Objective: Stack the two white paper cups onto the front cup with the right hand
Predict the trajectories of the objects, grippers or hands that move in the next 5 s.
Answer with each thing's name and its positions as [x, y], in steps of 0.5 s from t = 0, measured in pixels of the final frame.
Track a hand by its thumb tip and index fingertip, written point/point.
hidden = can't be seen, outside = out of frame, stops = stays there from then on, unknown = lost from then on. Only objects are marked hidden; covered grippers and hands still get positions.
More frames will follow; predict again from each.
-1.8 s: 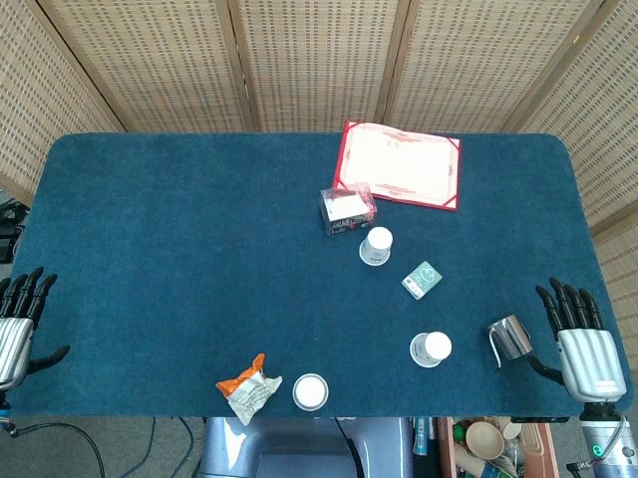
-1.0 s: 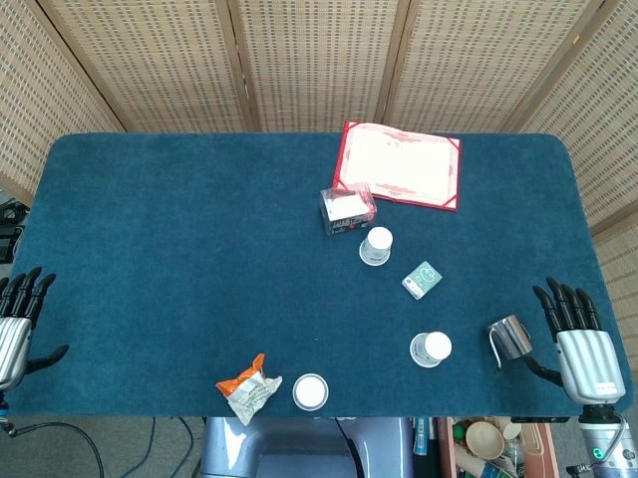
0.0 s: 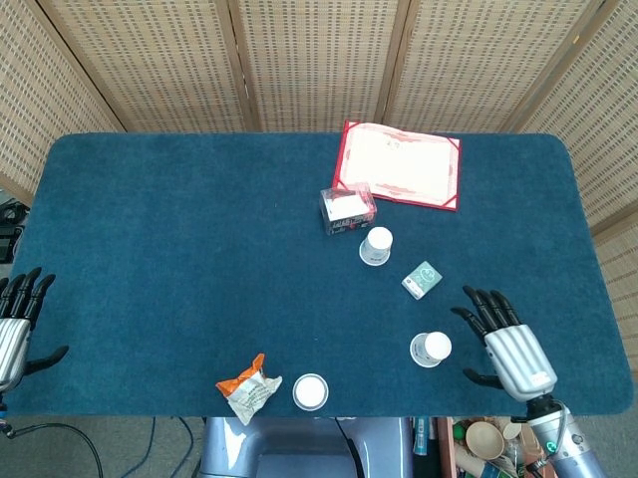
white paper cup: [431, 349] [431, 349] [431, 349] [431, 349] [431, 349] [430, 346] [430, 337] [421, 301] [378, 306] [322, 343] [308, 364]
right robot hand: [465, 370]/[452, 309] [422, 371]/[404, 317] [420, 365]/[405, 315] [432, 365]/[418, 318] [435, 365]/[423, 322] [434, 363]/[425, 326] [433, 353]/[427, 322] [423, 318]/[418, 286] [382, 323]/[374, 291] [330, 361]/[316, 330] [318, 383]/[301, 352]

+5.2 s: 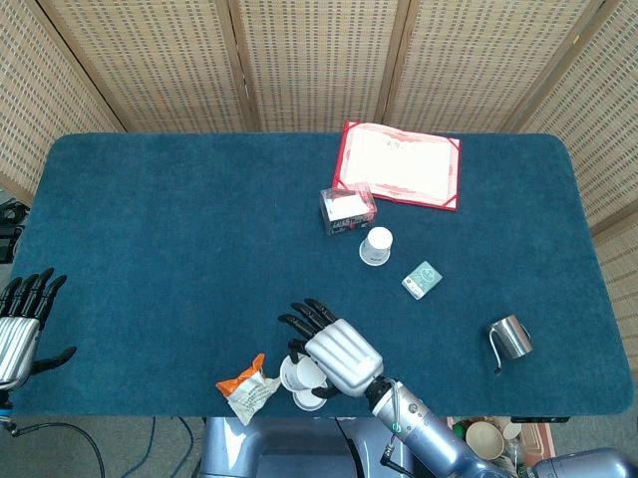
white paper cup: [303, 372] [310, 384] [314, 388] stops
left robot hand: [75, 349]/[66, 276] [75, 348]/[65, 276] [75, 348]/[65, 276] [76, 348]/[66, 276] [75, 348]/[65, 276] [75, 348]/[65, 276] [79, 346]/[71, 274] [83, 343]/[75, 272] [83, 341]/[74, 270] [85, 342]/[78, 271] [88, 342]/[81, 272]
right robot hand: [313, 391]/[295, 361] [320, 401]/[301, 371] [324, 404]/[305, 375] [323, 406]/[304, 377] [321, 401]/[289, 354] [347, 356]/[322, 307] [375, 295]/[359, 243] [376, 269]/[362, 220] [376, 260]/[366, 214] [384, 260]/[375, 217] [382, 262]/[376, 227]

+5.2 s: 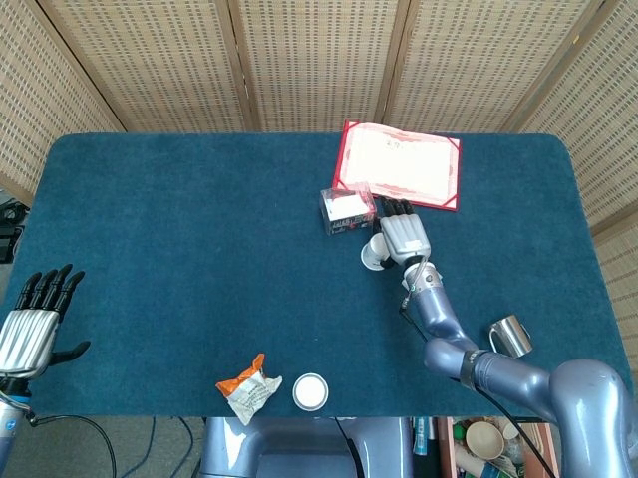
white paper cup: [378, 251] [371, 258] [358, 280] [349, 322] [342, 354] [335, 370] [328, 380] [323, 385] [320, 389] stops
left robot hand: [89, 343]/[83, 272] [92, 346]/[88, 275] [95, 350]/[92, 279] stops
right robot hand: [382, 263]/[376, 231] [376, 270]/[369, 239] [366, 295]/[357, 262] [361, 339]/[346, 305] [356, 368]/[338, 335] [350, 385]/[331, 352] [344, 394]/[324, 362] [338, 400]/[317, 369] [335, 403]/[314, 373] stops

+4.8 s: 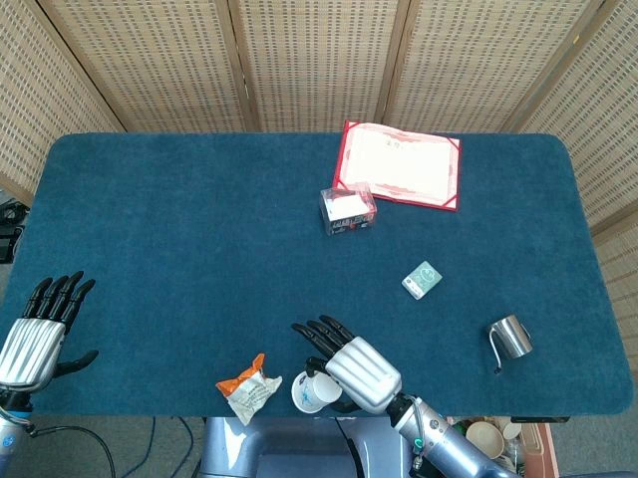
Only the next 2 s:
right robot hand: [332, 404]/[310, 374] [332, 405]/[311, 375] [333, 406]/[306, 373] [351, 378]/[322, 333] [439, 337]/[430, 272]

